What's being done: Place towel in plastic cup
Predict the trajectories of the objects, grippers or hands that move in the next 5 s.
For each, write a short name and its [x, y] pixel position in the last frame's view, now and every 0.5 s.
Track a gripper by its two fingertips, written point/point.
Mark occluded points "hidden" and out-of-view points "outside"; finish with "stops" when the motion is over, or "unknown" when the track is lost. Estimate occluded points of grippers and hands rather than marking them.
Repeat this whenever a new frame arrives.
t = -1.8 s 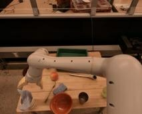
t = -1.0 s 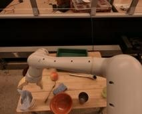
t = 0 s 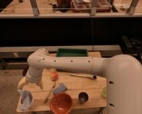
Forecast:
robot's right gripper: [40, 88]/[19, 89] [38, 89]/[18, 89] [37, 90]/[16, 91] [38, 91]/[18, 91] [37, 92]/[17, 93] [37, 93]/[18, 94] [32, 95]/[24, 96] [36, 96]/[21, 97] stops

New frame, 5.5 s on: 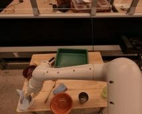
light blue towel: [25, 100] [26, 100] [27, 97] [35, 90] [47, 83] [50, 83] [60, 81] [73, 79] [75, 79] [83, 80] [95, 81]
robot's right gripper: [33, 97]/[24, 98] [31, 97]/[26, 98] [32, 95]/[26, 96] [39, 87]/[34, 87] [56, 82]/[51, 81] [57, 82]/[52, 81] [66, 80]/[61, 78] [79, 79]/[75, 76] [79, 79]/[75, 76] [89, 81]/[85, 77] [102, 81]/[98, 78]

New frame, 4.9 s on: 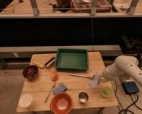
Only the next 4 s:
light blue towel: [94, 81] [99, 82] [102, 84] [103, 88] [105, 90] [107, 91] [108, 92] [109, 95] [111, 99]
robot's right gripper: [100, 82]/[96, 78] [107, 82]/[103, 78] [108, 85]/[103, 81] [109, 88]/[105, 84] [111, 90]/[106, 86] [113, 91]/[108, 87] [117, 94]/[109, 87] [121, 97]/[105, 84] [118, 96]/[103, 82]

